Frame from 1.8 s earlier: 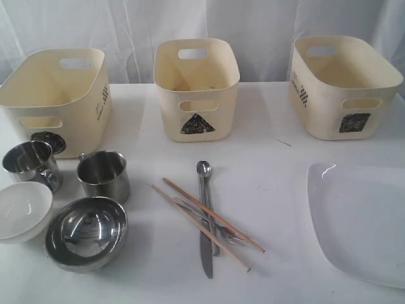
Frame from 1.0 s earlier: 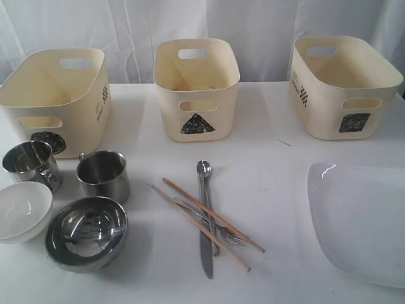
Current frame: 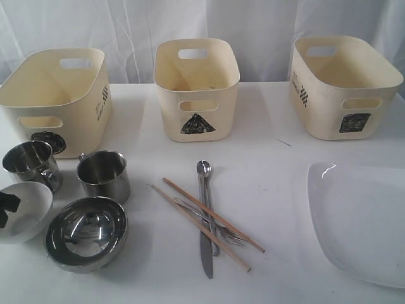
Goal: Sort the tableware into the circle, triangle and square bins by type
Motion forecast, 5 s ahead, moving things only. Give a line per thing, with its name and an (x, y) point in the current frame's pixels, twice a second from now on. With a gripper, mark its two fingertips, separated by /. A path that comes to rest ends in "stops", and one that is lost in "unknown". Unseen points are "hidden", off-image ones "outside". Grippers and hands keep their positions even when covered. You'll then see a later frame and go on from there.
white bowl: (21, 212) hidden hidden hidden (57, 106) (57, 108) (57, 108) (57, 108) (57, 108) (57, 108) (60, 105)
steel mug: (33, 170) (33, 170) (33, 170) (33, 170) (33, 170) (33, 170) (16, 152) (0, 34) (25, 50) (53, 85) (55, 84)
left gripper: (19, 203)/(6, 222) outside outside outside (40, 49)/(25, 62) (16, 88)/(3, 106) outside outside outside (52, 46)/(35, 58) (66, 92)/(49, 105)

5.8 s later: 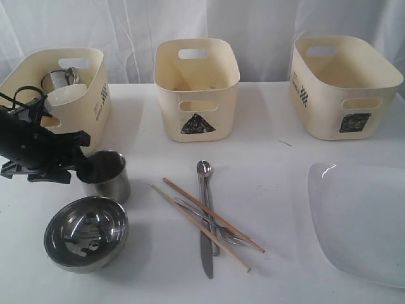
steel mug: (60, 84) (60, 84) (64, 84) (68, 85) (72, 85) (75, 85) (78, 85) stops
steel mug: (104, 177) (101, 168) hidden hidden hidden hidden hidden hidden hidden hidden hidden
steel bowl: (86, 234) (85, 235) (85, 235) (85, 235) (82, 224) (62, 165) (43, 106) (37, 84) (41, 85) stops
left gripper: (89, 166)/(70, 179) (85, 163)/(73, 171) (81, 128)/(74, 138) (77, 93)/(74, 104) (69, 66)/(69, 78) (46, 69)/(42, 80) (23, 72)/(16, 82) (21, 72)/(11, 81) (33, 71)/(22, 79) (40, 70)/(28, 77) outside

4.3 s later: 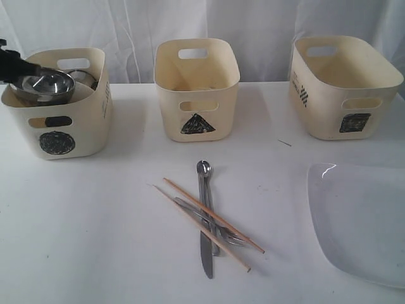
right gripper: outside outside outside outside outside outside outside outside outside (344, 99)/(348, 91) (311, 123)/(320, 117)

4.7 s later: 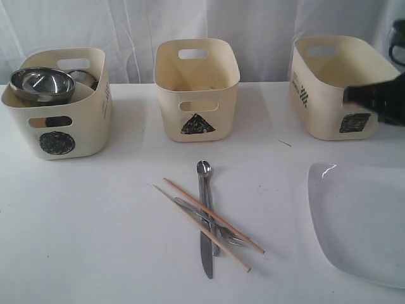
wooden chopstick: (214, 215) (214, 215) (214, 215) (214, 215) (214, 215) (209, 207) (187, 148) (161, 37) (182, 69) (186, 90) hidden
wooden chopstick: (201, 228) (201, 228) (201, 228) (201, 228) (200, 228) (197, 230) (193, 232) stops
right gripper: (344, 99)/(348, 91) (289, 139)/(301, 134) (233, 179)/(253, 178) (188, 214)/(215, 214) (188, 227)/(212, 222) (188, 223)/(200, 212) (163, 157)/(174, 148) (125, 26)/(132, 22) (151, 63)/(158, 62) (168, 92)/(183, 104) (127, 187)/(156, 189)

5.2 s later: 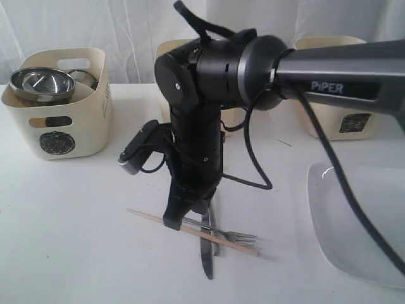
wooden chopstick: (193, 232) (193, 232) (194, 229) (181, 204) (176, 129) (183, 51) (196, 62) (202, 95) stops
right gripper: (171, 226)/(199, 212) (168, 249)/(189, 241) (169, 246)/(181, 233) (158, 222)/(170, 210) (147, 142)/(156, 134) (153, 60)/(159, 55) (176, 56)/(180, 51) (251, 98)/(284, 108) (206, 190)/(222, 194) (212, 210)/(230, 204) (216, 226)/(234, 213)

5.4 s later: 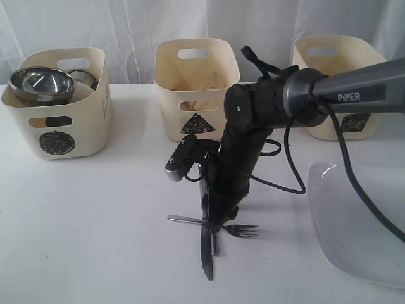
steel fork: (213, 225) (213, 223) (211, 211) (199, 163) hidden hidden hidden hidden hidden hidden hidden
right gripper: (213, 229)/(230, 217) (211, 232)/(223, 220) (208, 225)/(217, 214) (198, 183)/(207, 173) (192, 132)/(200, 124) (192, 91)/(197, 84) (191, 73)/(195, 67) (186, 122)/(199, 123) (161, 205)/(179, 208) (138, 201)/(153, 196) (144, 179)/(173, 181)

